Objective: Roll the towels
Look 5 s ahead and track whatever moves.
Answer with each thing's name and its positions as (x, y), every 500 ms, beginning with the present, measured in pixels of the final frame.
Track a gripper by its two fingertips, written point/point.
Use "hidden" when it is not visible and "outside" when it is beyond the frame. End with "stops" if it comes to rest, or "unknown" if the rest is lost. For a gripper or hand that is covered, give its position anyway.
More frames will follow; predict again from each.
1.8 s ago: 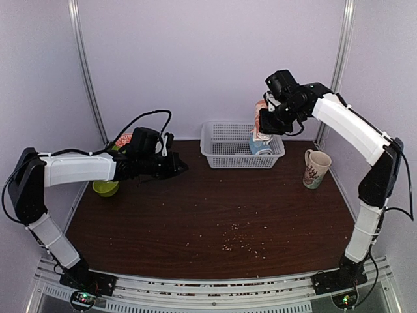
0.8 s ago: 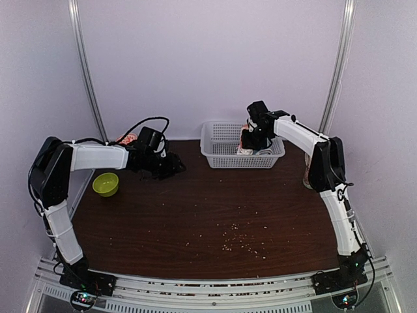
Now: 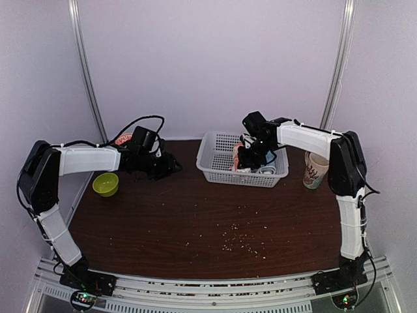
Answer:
orange patterned rolled towel: (242, 158) (246, 162) (244, 168) (249, 170) stops
white plastic basket: (242, 160) (244, 169) stops
light blue rolled towel: (267, 162) (267, 171) stops
robot's left gripper: (171, 174)/(182, 168) (166, 179)/(177, 174) (167, 179)/(178, 174) (168, 183)/(179, 178) (169, 183)/(179, 178) (170, 182)/(179, 177) (170, 182)/(180, 177) (170, 183)/(179, 178) (167, 185)/(177, 180) (158, 180)/(168, 176) (145, 196)/(155, 192)
robot's right gripper: (239, 168)/(244, 168) (243, 169)/(247, 171) (240, 175)/(244, 177) (248, 172)/(252, 173) (250, 178)/(258, 179) (248, 174)/(263, 175) (249, 160)/(264, 163) (241, 158)/(249, 161) (238, 160)/(251, 165) (252, 136)/(267, 139) (244, 204)/(257, 210)

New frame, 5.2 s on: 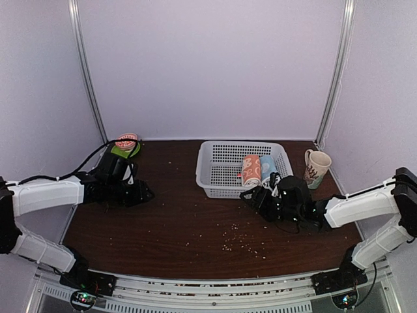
orange patterned rolled towel: (251, 170) (253, 168) (255, 161) (252, 157) (248, 153) (245, 149) stops
white plastic basket: (244, 170) (245, 167) (247, 161) (245, 157) (242, 154) (240, 151) stops
light blue rolled towel: (269, 171) (270, 169) (272, 163) (269, 158) (265, 152) (261, 147) stops
robot's left gripper: (144, 199)/(154, 195) (141, 204)/(151, 201) (144, 206)/(154, 202) (147, 204)/(157, 200) (149, 204)/(159, 201) (149, 204)/(159, 200) (163, 198)/(172, 195) (216, 199)/(216, 199) (220, 181)/(221, 181) (215, 172)/(215, 172) (194, 181)/(200, 176)
robot's right gripper: (241, 196)/(252, 206) (247, 186)/(253, 202) (247, 168)/(251, 183) (248, 159)/(252, 170) (248, 159)/(250, 165) (243, 157)/(250, 173) (254, 146)/(267, 161) (289, 187)/(305, 192) (292, 192)/(308, 197) (295, 191)/(311, 196) (294, 188)/(313, 196)

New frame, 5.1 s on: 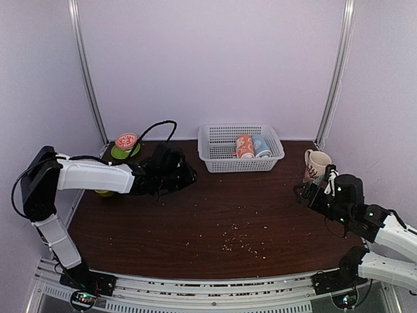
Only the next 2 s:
robot's left gripper: (190, 178)/(198, 174) (127, 188)/(154, 185) (125, 183)/(151, 180) (121, 186)/(147, 184) (114, 159)/(138, 154)
robot's right gripper: (295, 188)/(313, 197) (292, 183)/(312, 192) (275, 139)/(293, 155) (275, 142)/(293, 156) (284, 121)/(309, 128)

